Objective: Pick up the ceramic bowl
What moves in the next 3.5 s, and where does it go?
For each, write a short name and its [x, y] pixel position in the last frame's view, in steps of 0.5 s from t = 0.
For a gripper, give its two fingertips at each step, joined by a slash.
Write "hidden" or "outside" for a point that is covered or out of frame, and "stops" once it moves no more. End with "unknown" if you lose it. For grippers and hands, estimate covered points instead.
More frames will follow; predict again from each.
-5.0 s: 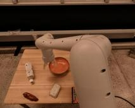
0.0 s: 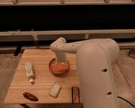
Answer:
orange ceramic bowl: [59, 66] [59, 66] [59, 66] [58, 66] [57, 68] [57, 67] [58, 66] [59, 66]
robot's right gripper: [56, 67]/[66, 65] [60, 68]/[70, 66] [61, 68]/[71, 67] [65, 68]/[68, 68] [65, 65]/[66, 65] [65, 63]/[66, 63] [65, 62]/[66, 62] [64, 61]/[66, 60]

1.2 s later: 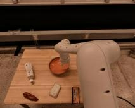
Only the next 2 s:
orange ceramic bowl: [59, 66] [57, 67] [57, 68] [58, 67] [58, 66]
robot's right gripper: [62, 68]/[69, 67] [65, 67]/[66, 67] [65, 65]/[66, 65] [65, 63]/[66, 63] [65, 61]/[66, 61]

